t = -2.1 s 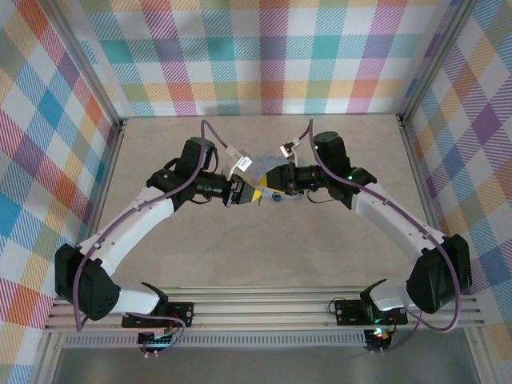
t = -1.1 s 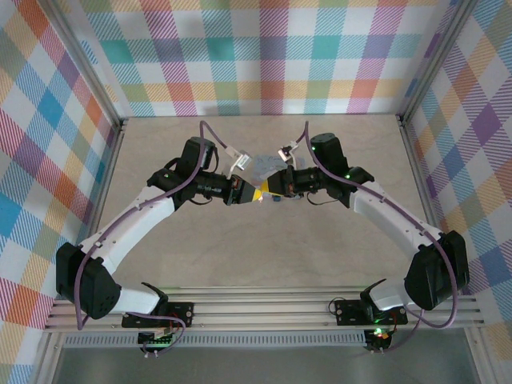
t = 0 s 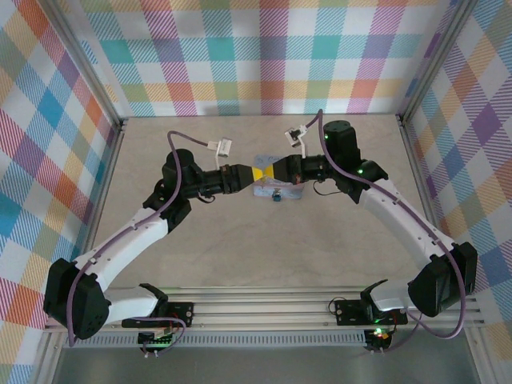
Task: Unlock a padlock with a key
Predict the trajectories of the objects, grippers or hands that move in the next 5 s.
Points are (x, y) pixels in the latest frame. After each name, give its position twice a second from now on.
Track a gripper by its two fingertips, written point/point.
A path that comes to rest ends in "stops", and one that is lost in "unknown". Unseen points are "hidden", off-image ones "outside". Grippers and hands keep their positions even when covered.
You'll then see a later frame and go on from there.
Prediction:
small silver key on a ring: (263, 178) (264, 182) (264, 183) (264, 183) (264, 183) (264, 184) (265, 185) (257, 194) (245, 209) (241, 218) (239, 219)
robot's left gripper: (260, 173)/(263, 173) (262, 180)/(264, 180) (261, 180)/(263, 180) (260, 178)/(262, 178) (262, 177)/(262, 177) (264, 180)/(265, 180) (265, 181)/(265, 181) (255, 188)/(255, 188) (242, 211)/(242, 211) (237, 218)/(237, 218) (235, 220)/(235, 220)
robot's right gripper: (267, 168)/(267, 168) (266, 165)/(266, 165) (267, 165)/(267, 165) (267, 166)/(267, 166) (267, 168)/(267, 168) (268, 170)/(268, 170) (268, 169)/(271, 168) (282, 177)/(294, 179) (272, 202)/(287, 203) (269, 192)/(283, 191) (276, 190)/(287, 190)

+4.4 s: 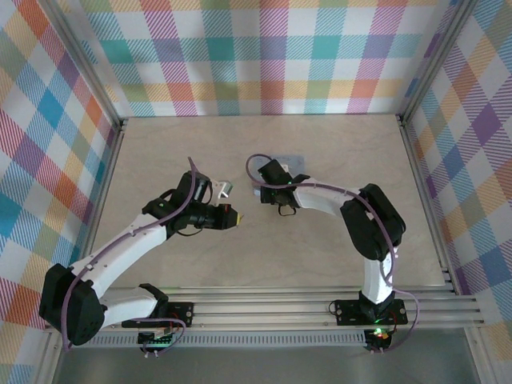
small silver key on a ring: (242, 218) (240, 219) (238, 220) (248, 218) (259, 216) (267, 213) (270, 211) (274, 208) stops
light blue tin box: (278, 177) (279, 174) (280, 172) (282, 178) (284, 184) (285, 187) stops
robot's left gripper: (238, 218)/(238, 218) (235, 220)/(235, 220) (235, 220)/(235, 220) (238, 219)/(238, 219) (255, 217)/(255, 217) (267, 215)/(267, 215) (272, 209)/(272, 209) stops
robot's right gripper: (268, 191)/(282, 190) (276, 191)/(287, 191) (278, 190)/(283, 190) (278, 191)/(283, 191) (282, 204)/(288, 205) (279, 198)/(285, 200) (277, 199)/(282, 201) stops

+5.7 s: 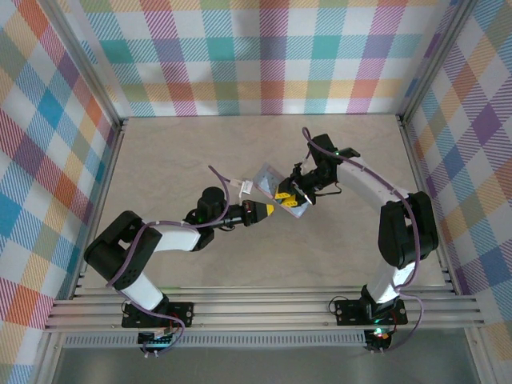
small silver key on a ring: (274, 208) (275, 208) (276, 208) (276, 207) (279, 205) (279, 204) (280, 203) (281, 202) (283, 201) (284, 200) (286, 197)
small teal padlock: (280, 201) (280, 201) (281, 201) (282, 200) (283, 199) (284, 199) (285, 199) (286, 198) (287, 198) stops
light blue tin box: (282, 189) (282, 189) (283, 188) (284, 188) (287, 187) (287, 187) (288, 186) (289, 185) (291, 185) (292, 183) (294, 180)
robot's left gripper: (274, 207)/(274, 207) (274, 207)/(274, 207) (274, 205)/(274, 205) (273, 204)/(274, 204) (277, 204)/(277, 204) (276, 202)/(276, 202) (278, 201)/(278, 201) (279, 200)/(279, 200) (282, 202)/(282, 202) (281, 196)/(281, 196) (283, 195)/(283, 195)
robot's right gripper: (277, 197)/(281, 201) (278, 197)/(281, 201) (279, 197)/(283, 201) (280, 198)/(284, 201) (281, 196)/(285, 199) (281, 196)/(285, 199) (283, 195)/(287, 198) (283, 194)/(288, 198) (286, 195)/(290, 199) (285, 192)/(290, 196) (285, 189)/(289, 193)

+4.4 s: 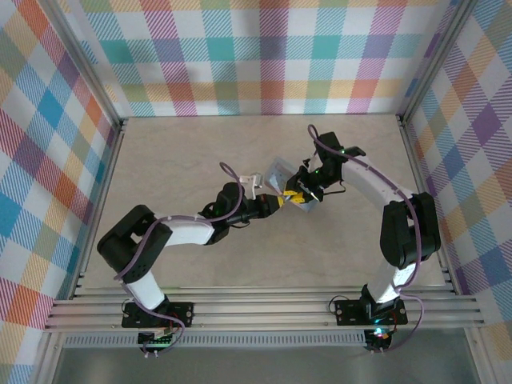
small silver key on a ring: (284, 201) (286, 197) (287, 195) (287, 195) (283, 198) (280, 201) (276, 203) (278, 204) (279, 206) (278, 210) (278, 214)
small teal padlock: (288, 198) (289, 195) (290, 194) (290, 194) (286, 196) (283, 198) (280, 200) (281, 200) (281, 203) (280, 207) (280, 211)
robot's left gripper: (281, 198)/(281, 198) (282, 195)/(282, 195) (286, 194)/(286, 194) (286, 193)/(287, 193) (273, 194)/(278, 193) (271, 195)/(275, 195) (270, 199)/(274, 199) (274, 201)/(277, 201) (279, 202)/(279, 202) (276, 209)/(276, 209) (275, 219)/(275, 219)
robot's right gripper: (286, 194)/(290, 197) (285, 190)/(290, 193) (287, 191)/(291, 194) (287, 189)/(291, 193) (279, 193)/(283, 196) (279, 195)/(283, 198) (279, 196)/(282, 199) (278, 196)/(282, 200) (279, 196)/(283, 200) (275, 202)/(281, 206) (272, 209)/(282, 216)

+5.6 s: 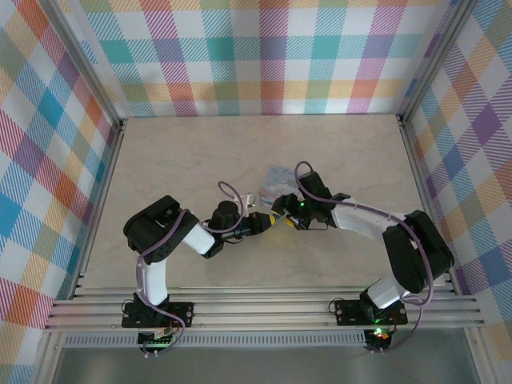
small silver key on a ring: (277, 219) (278, 219) (279, 220) (279, 219) (278, 218) (277, 218) (281, 220) (293, 222) (301, 217) (301, 211) (309, 203)
small teal padlock: (279, 215) (280, 215) (280, 216) (281, 215) (280, 214) (280, 214) (283, 217) (295, 219) (304, 213) (305, 206) (311, 198)
light blue tin box: (282, 189) (282, 189) (282, 188) (282, 187) (282, 187) (282, 188) (285, 191) (292, 194) (297, 190) (296, 185) (296, 182)
robot's left gripper: (275, 219)/(275, 219) (276, 218)/(276, 218) (277, 220)/(277, 220) (277, 219)/(277, 219) (273, 218)/(273, 218) (274, 219)/(274, 219) (274, 220)/(274, 220) (266, 214)/(273, 219) (262, 219)/(269, 223) (259, 219)/(265, 223) (239, 212)/(259, 221)
robot's right gripper: (275, 208)/(286, 216) (276, 208)/(285, 214) (280, 211)/(280, 212) (277, 210)/(288, 218) (275, 205)/(286, 213) (275, 208)/(281, 213) (278, 211)/(279, 212) (302, 215)/(303, 216) (306, 205)/(307, 206) (307, 196)/(308, 197) (316, 191)/(317, 192)

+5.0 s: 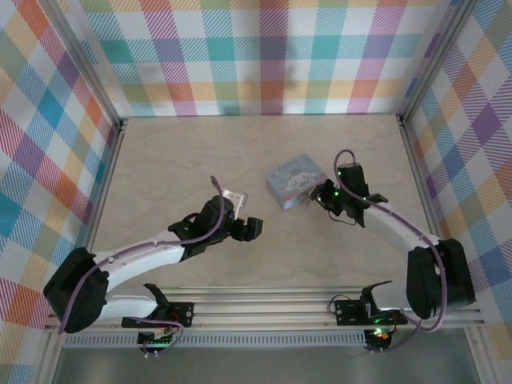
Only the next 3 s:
small silver key on a ring: (309, 203) (294, 228) (266, 260) stops
small teal padlock: (311, 198) (295, 222) (262, 254) stops
robot's left gripper: (238, 211)/(259, 221) (184, 210)/(214, 210) (171, 231)/(200, 226) (165, 208)/(196, 206) (158, 191)/(188, 190) (166, 189)/(194, 191) (164, 191)/(191, 191)
robot's right gripper: (316, 191)/(317, 192) (287, 223)/(288, 223) (261, 244)/(272, 244) (296, 199)/(324, 199) (337, 186)/(366, 186) (349, 184)/(376, 187) (346, 180)/(373, 182)

